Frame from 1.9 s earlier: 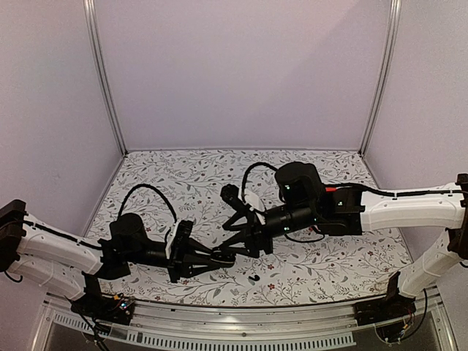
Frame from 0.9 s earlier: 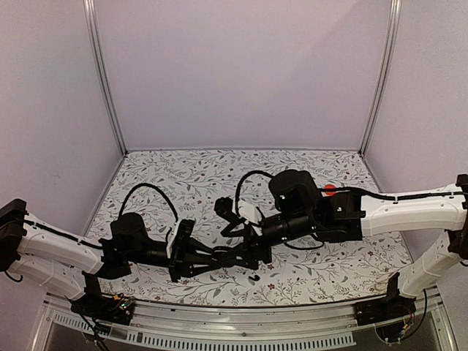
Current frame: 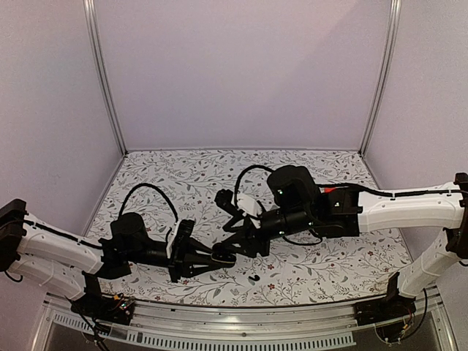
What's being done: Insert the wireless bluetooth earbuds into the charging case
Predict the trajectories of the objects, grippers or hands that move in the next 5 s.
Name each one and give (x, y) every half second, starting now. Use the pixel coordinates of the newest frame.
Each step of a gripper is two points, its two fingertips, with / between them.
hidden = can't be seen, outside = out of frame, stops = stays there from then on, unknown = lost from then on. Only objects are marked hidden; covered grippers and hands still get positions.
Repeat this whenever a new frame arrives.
black charging case: (224, 255) (223, 253) (220, 249) (218, 246) (217, 245) (216, 245) (215, 244) stops
robot's left gripper: (221, 258)/(220, 265) (221, 258)/(220, 265) (217, 252)/(216, 258) (215, 249)/(215, 255) (214, 248)/(214, 255) (214, 248)/(214, 255) (212, 246)/(212, 253) stops
robot's right gripper: (220, 246)/(224, 229) (221, 251)/(224, 228) (259, 257)/(266, 241) (264, 277)/(270, 264) (258, 285)/(262, 272) (256, 278)/(260, 266) (245, 268)/(251, 256) (248, 274)/(253, 261) (248, 273)/(252, 261) (252, 272)/(255, 260) (250, 264)/(253, 254)

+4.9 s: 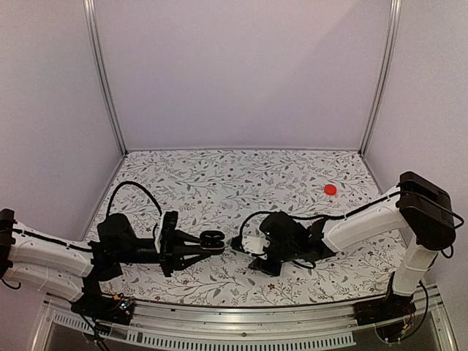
black charging case: (212, 243) (211, 242) (211, 241) (210, 241) (209, 241) (208, 242) (208, 242) (208, 242) (209, 239) (213, 232) (217, 232)
black earbud: hidden hidden hidden hidden hidden hidden hidden hidden hidden (238, 188) (226, 205)
robot's left gripper: (210, 245)/(210, 252) (209, 245)/(209, 252) (208, 244)/(209, 251) (208, 243)/(208, 250) (207, 245)/(207, 252) (206, 245)/(207, 251) (206, 246)/(206, 252) (206, 245)/(206, 252) (205, 242)/(206, 249) (211, 235)/(211, 241) (215, 235)/(215, 241)
robot's right gripper: (250, 266)/(253, 255) (251, 258)/(254, 249) (251, 258)/(254, 250) (252, 258)/(256, 250) (253, 258)/(257, 251) (256, 258)/(260, 252) (255, 257)/(258, 253) (253, 252)/(255, 249) (251, 214)/(253, 211) (244, 176)/(246, 173) (224, 204)/(225, 199)

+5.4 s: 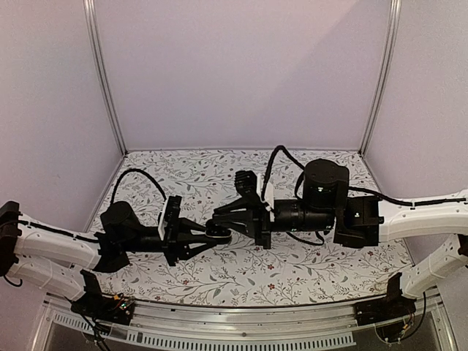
black charging case: (219, 232) (215, 231) (212, 232) (211, 236) (212, 241) (212, 242) (212, 238) (212, 233) (212, 231) (212, 230) (210, 226)
black earbud: (214, 219) (211, 227) (213, 227) (214, 227) (213, 230) (210, 235) hidden hidden hidden hidden hidden
robot's left gripper: (216, 234)/(216, 241) (214, 234)/(214, 242) (211, 236)/(211, 244) (209, 239)/(210, 247) (210, 243)/(212, 251) (211, 244)/(212, 253) (213, 241)/(214, 249) (212, 234)/(214, 243) (212, 231)/(214, 239) (212, 231)/(214, 239) (209, 228)/(211, 236)
robot's right gripper: (213, 220)/(214, 215) (211, 228)/(212, 222) (213, 229)/(214, 223) (213, 229)/(214, 223) (212, 231)/(213, 225) (210, 238)/(211, 232) (203, 242)/(204, 236) (202, 227)/(204, 222) (200, 230)/(202, 224) (199, 228)/(202, 223) (199, 226)/(202, 220)

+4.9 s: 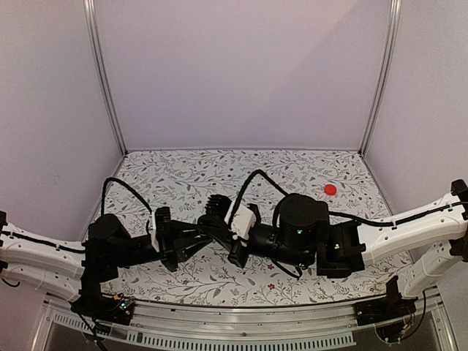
robot's right gripper: (199, 226)/(201, 221) (198, 226)/(201, 220) (197, 229)/(202, 220) (196, 233)/(203, 217) (196, 232)/(204, 215) (198, 225)/(208, 203) (214, 220)/(226, 196) (213, 229)/(224, 206) (213, 228)/(225, 204) (221, 213)/(229, 193) (214, 230)/(216, 214)

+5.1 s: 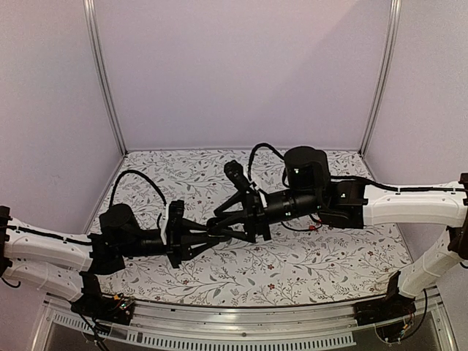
black charging case: (219, 230) (219, 227) (219, 230) (220, 230) (219, 209) (216, 193) (217, 192) (216, 190) stops
robot's left gripper: (217, 232)/(218, 239) (216, 229)/(217, 235) (217, 233)/(217, 240) (217, 230)/(217, 237) (218, 210)/(220, 215) (210, 192)/(213, 192) (216, 192)/(219, 190) (207, 191)/(216, 188) (179, 161)/(200, 155) (171, 162)/(192, 157) (174, 170)/(194, 168)
robot's right gripper: (213, 231)/(215, 215) (217, 246)/(215, 233) (220, 224)/(220, 209) (219, 235)/(218, 222) (226, 230)/(226, 216) (273, 196)/(281, 185) (292, 187)/(310, 175) (312, 172)/(332, 169) (320, 170)/(343, 172) (328, 183)/(348, 184) (326, 192)/(341, 191)

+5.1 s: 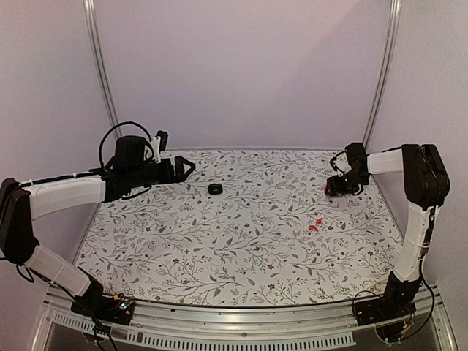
red charging case: (330, 189) (329, 189) (323, 192) (292, 187) (260, 196) (248, 207) (247, 205) (246, 208) stops
robot's left gripper: (174, 170)/(195, 167) (175, 169)/(196, 167) (175, 170)/(195, 168) (178, 180)/(193, 180) (201, 190)/(209, 191) (218, 196)/(224, 198) (229, 198)/(235, 202) (237, 202)/(243, 205) (240, 203)/(244, 205) (243, 205)/(244, 206) (237, 207)/(238, 209)
robot's right gripper: (327, 192)/(340, 190) (325, 191)/(336, 189) (319, 193)/(328, 190) (286, 182)/(296, 176) (253, 208)/(260, 195) (244, 214)/(251, 199) (242, 213)/(250, 197) (242, 214)/(250, 198) (242, 216)/(250, 199) (242, 217)/(251, 199) (250, 224)/(258, 200)

